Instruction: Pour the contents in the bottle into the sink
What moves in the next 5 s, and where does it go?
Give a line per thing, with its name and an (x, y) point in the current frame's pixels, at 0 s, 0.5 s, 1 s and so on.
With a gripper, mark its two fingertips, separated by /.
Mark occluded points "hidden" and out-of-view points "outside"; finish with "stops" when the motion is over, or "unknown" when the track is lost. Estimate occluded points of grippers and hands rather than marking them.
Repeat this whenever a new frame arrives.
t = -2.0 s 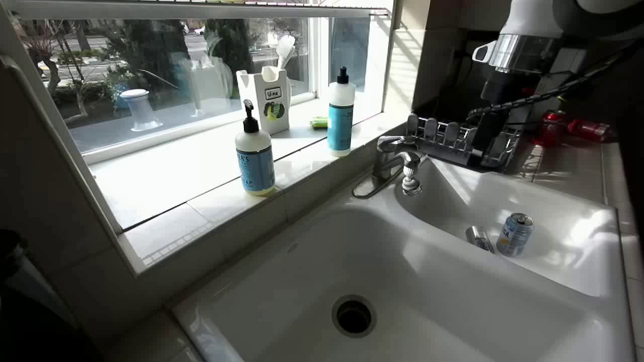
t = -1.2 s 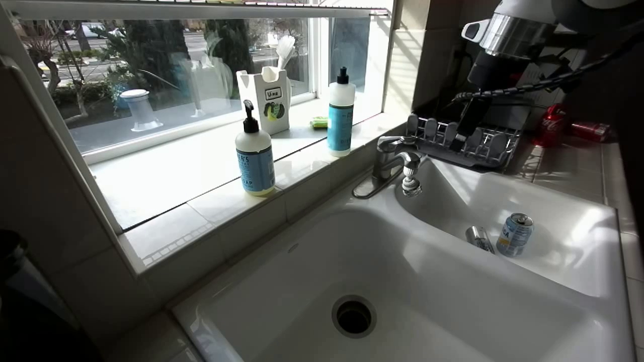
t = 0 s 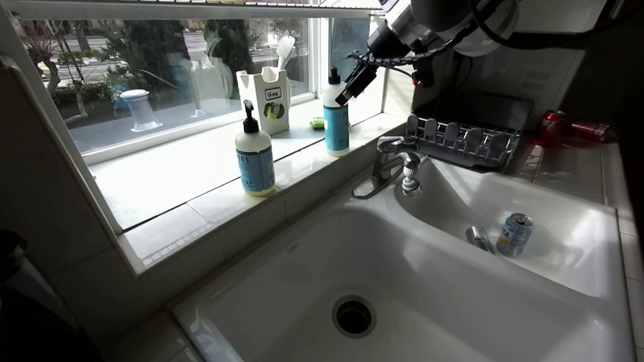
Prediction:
dish soap bottle with teal label: (336, 116) (337, 116) (336, 116) (335, 116) (334, 116) (340, 111) (348, 100) (354, 94) (364, 96) (368, 99) (369, 103)
gripper: (346, 86)/(339, 103) (346, 84)/(339, 101) (346, 92)/(337, 106) (344, 102)/(334, 113) (338, 105)/(330, 113) (342, 103)/(336, 111) (351, 89)/(349, 104) (345, 72)/(351, 96) (356, 80)/(371, 107) (361, 84)/(378, 110) (361, 89)/(388, 113)

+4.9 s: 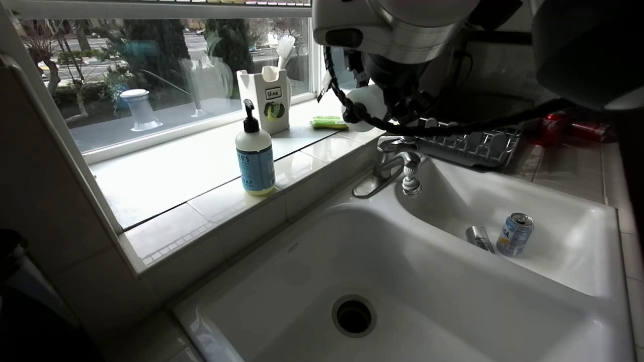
dish soap bottle with teal label: (370, 104) (367, 100) (357, 83) (344, 61) (335, 58) (327, 64) (321, 66) (324, 65) (330, 62) (335, 58) (336, 56)
gripper: (361, 90)/(386, 115) (360, 79)/(392, 100) (347, 62)/(383, 75) (327, 60)/(365, 66) (318, 67)/(357, 71) (315, 70)/(354, 72) (303, 78)/(343, 76) (307, 69)/(347, 67) (314, 57)/(354, 53) stops

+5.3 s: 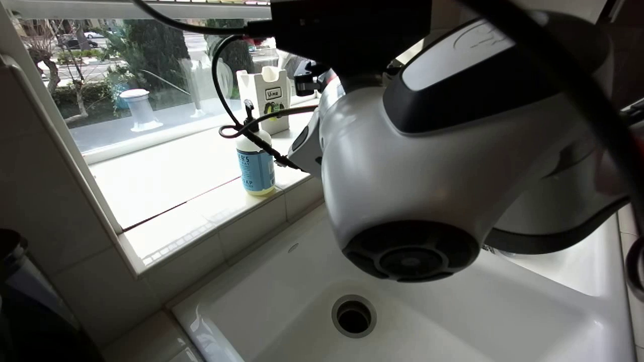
dish soap bottle with teal label: (336, 54) (337, 63) (339, 75) (340, 81) (342, 86) (343, 90) (345, 81) (346, 71) (347, 63) (350, 56) (352, 50)
gripper: (321, 56)/(358, 52) (320, 75)/(355, 71) (323, 94)/(356, 90) (324, 105)/(357, 101) (325, 111)/(358, 106) (325, 111)/(358, 106) (322, 107)/(355, 102) (330, 95)/(364, 89) (331, 84)/(365, 77) (334, 75)/(369, 68) (334, 70)/(370, 63)

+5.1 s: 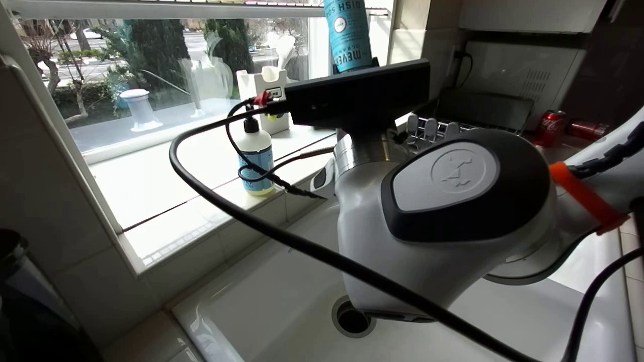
dish soap bottle with teal label: (352, 48) (353, 48) (355, 47) (354, 47) (352, 47) (352, 47) (353, 47) (353, 48) (352, 52) (369, 67) (377, 74)
gripper: (334, 67)/(370, 60) (337, 63)/(374, 58) (337, 65)/(375, 60) (334, 66)/(372, 62) (333, 66)/(371, 62) (333, 66)/(371, 62) (333, 66)/(371, 62) (333, 65)/(371, 62) (332, 75)/(367, 75) (345, 80)/(376, 88) (355, 82)/(380, 97)

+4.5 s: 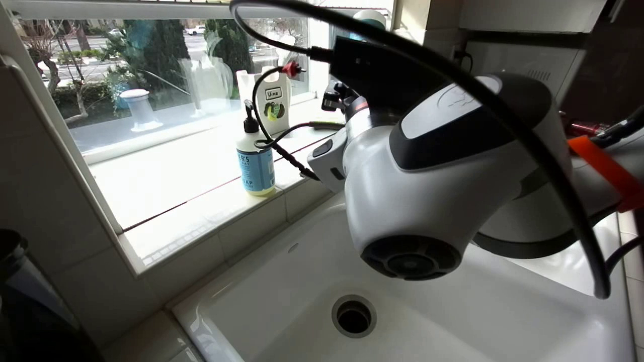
dish soap bottle with teal label: (368, 66) (377, 74) (366, 79) (354, 83) (342, 88) (337, 91) (331, 95) (324, 100) (315, 106) (312, 111) (319, 114)
gripper: (344, 80)/(375, 86) (354, 82)/(380, 97) (353, 81)/(379, 97) (348, 77)/(372, 96) (332, 72)/(351, 97) (324, 83)/(336, 109) (321, 94)/(333, 119) (321, 85)/(326, 110) (312, 97)/(310, 116) (317, 101)/(311, 115) (327, 104)/(321, 116)

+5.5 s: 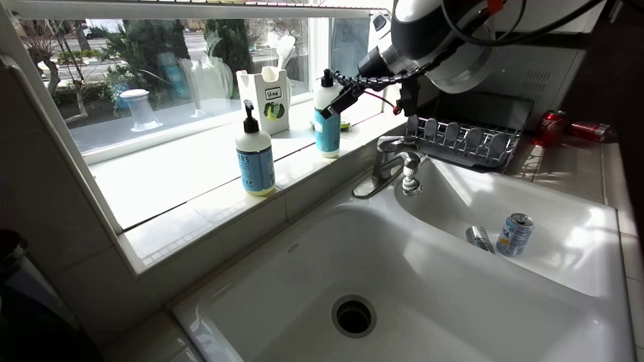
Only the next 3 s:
gripper: (331, 105)/(324, 116) (335, 98)/(324, 114) (347, 106)/(335, 120) (374, 110)/(362, 124) (393, 95)/(383, 112) (404, 65)/(393, 86) (407, 58)/(394, 82)

